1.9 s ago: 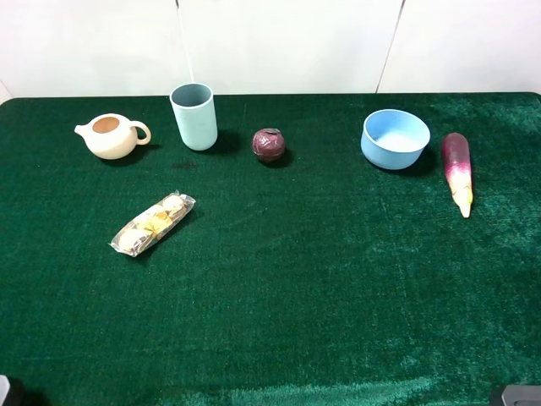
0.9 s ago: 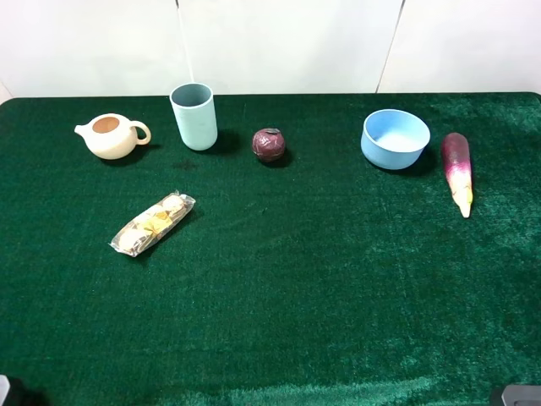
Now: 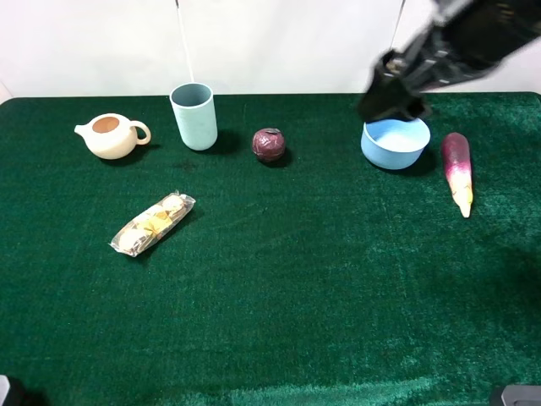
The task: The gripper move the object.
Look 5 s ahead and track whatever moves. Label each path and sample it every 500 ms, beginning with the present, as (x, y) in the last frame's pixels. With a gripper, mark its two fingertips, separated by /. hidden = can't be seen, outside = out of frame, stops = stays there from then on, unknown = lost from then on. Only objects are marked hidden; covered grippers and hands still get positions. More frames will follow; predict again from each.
black robot gripper: (362, 116)/(374, 86) (310, 107)/(319, 77) (257, 98)/(265, 68) (205, 88)/(210, 59) (173, 112)/(182, 82) (173, 127)/(182, 94) (185, 134)/(192, 101) (189, 148)/(196, 112) (187, 160)/(195, 122) (189, 158)/(195, 127) (192, 154)/(196, 129)

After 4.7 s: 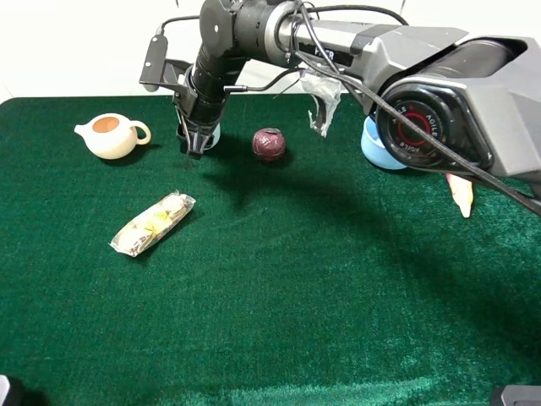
pale teal cup: (197, 115) (194, 117) (193, 118) (217, 92) (241, 66) (268, 35) (333, 79) (378, 121) (395, 148) (411, 176) (409, 184)
black robot gripper: (191, 155)/(196, 129) (193, 153)/(196, 129) (193, 153)/(196, 129) (207, 117)/(215, 96) (221, 81)/(234, 62) (237, 42)/(253, 23) (306, 86)/(318, 63) (354, 130)/(363, 104) (369, 158)/(376, 131) (383, 185)/(390, 158) (381, 197)/(389, 170)

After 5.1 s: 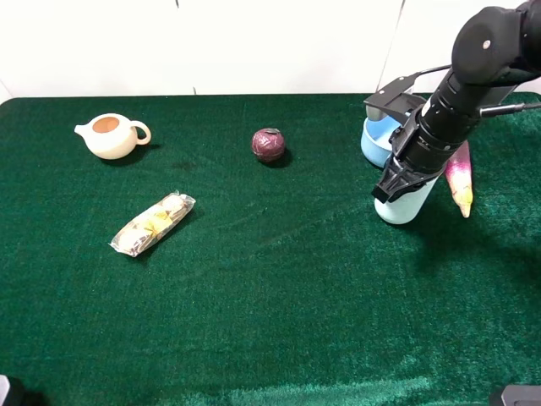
black robot gripper: (380, 199)/(387, 172) (378, 198)/(386, 171) (379, 199)/(386, 171) (373, 209)/(388, 162) (371, 213)/(391, 158) (373, 201)/(394, 148) (392, 169)/(408, 120) (458, 136)/(468, 100) outside outside outside

